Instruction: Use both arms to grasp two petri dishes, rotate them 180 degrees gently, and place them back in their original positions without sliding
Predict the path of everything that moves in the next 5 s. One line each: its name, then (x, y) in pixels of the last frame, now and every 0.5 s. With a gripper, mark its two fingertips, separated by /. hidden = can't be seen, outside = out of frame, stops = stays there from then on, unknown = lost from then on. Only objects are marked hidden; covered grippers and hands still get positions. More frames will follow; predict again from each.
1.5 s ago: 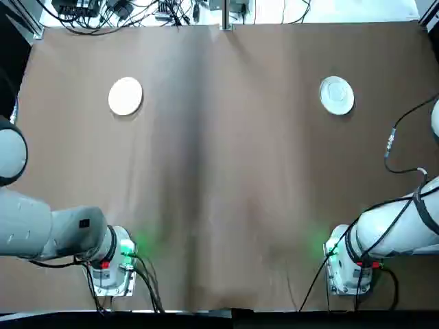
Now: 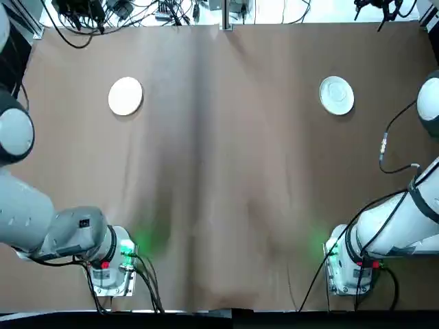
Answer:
left gripper: (102, 32)/(80, 29) (110, 46)/(94, 43) (117, 59)/(108, 56) (125, 72)/(120, 68) (129, 80)/(123, 76) (129, 83)/(123, 79) (129, 87)/(123, 83) (129, 89)/(123, 85) stops
right gripper: (355, 20)/(378, 32) (350, 32)/(367, 46) (345, 44)/(355, 61) (340, 56)/(346, 73) (341, 64)/(345, 82) (339, 67)/(342, 85) (339, 67)/(342, 84) (338, 69)/(341, 84) (335, 73)/(337, 84) (334, 78)/(335, 85) (334, 79)/(335, 86)

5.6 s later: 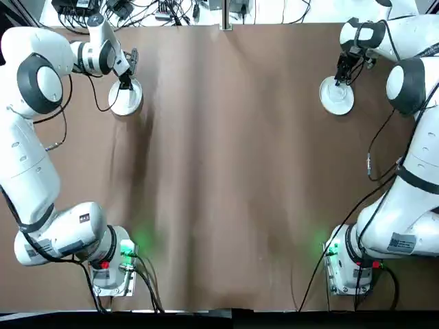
clear petri dish: (125, 92) (123, 89) (122, 84) (126, 77) (131, 77) (132, 80) (129, 86) (125, 94) (123, 100) (123, 99) (124, 96)
clear petri dish: (337, 91) (337, 92) (337, 92) (338, 89) (341, 81) (342, 78) (346, 73) (350, 68) (354, 63) (354, 65) (351, 69)
left gripper: (132, 90)/(123, 88) (124, 85)/(118, 83) (117, 79)/(114, 77) (120, 76)/(118, 72) (123, 81)/(125, 75) (126, 85)/(126, 79) (126, 93)/(123, 89) (125, 101)/(121, 98) (122, 107)/(119, 104) (122, 107)/(123, 100) (121, 99)/(115, 94)
right gripper: (336, 79)/(338, 86) (336, 80)/(336, 86) (335, 81)/(335, 86) (335, 78)/(335, 82) (337, 70)/(336, 75) (339, 68)/(338, 72) (340, 63)/(339, 67) (342, 59)/(340, 63) (346, 57)/(343, 61) (346, 62)/(344, 66) (346, 68)/(344, 73)

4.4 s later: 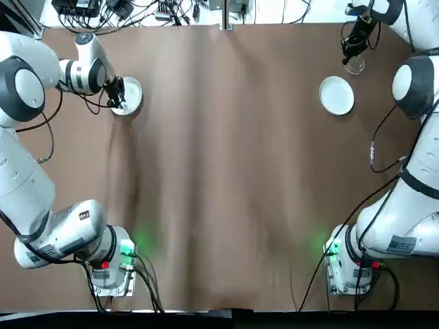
clear petri dish: (355, 64) (351, 69) (348, 73) (345, 77) (341, 84) (337, 91) stops
left gripper: (122, 108)/(124, 101) (121, 101)/(117, 95) (121, 93)/(110, 89) (120, 84)/(103, 81) (117, 58)/(99, 56) (113, 33)/(93, 32) outside outside outside outside (85, 15)/(60, 15)
right gripper: (346, 60)/(344, 64) (346, 67)/(344, 72) (346, 74)/(344, 79) (346, 81)/(344, 86) (344, 86)/(342, 92) (341, 91)/(340, 97) (341, 87)/(343, 97) (353, 51)/(352, 60) (345, 29)/(359, 31) (351, 4)/(372, 9) outside

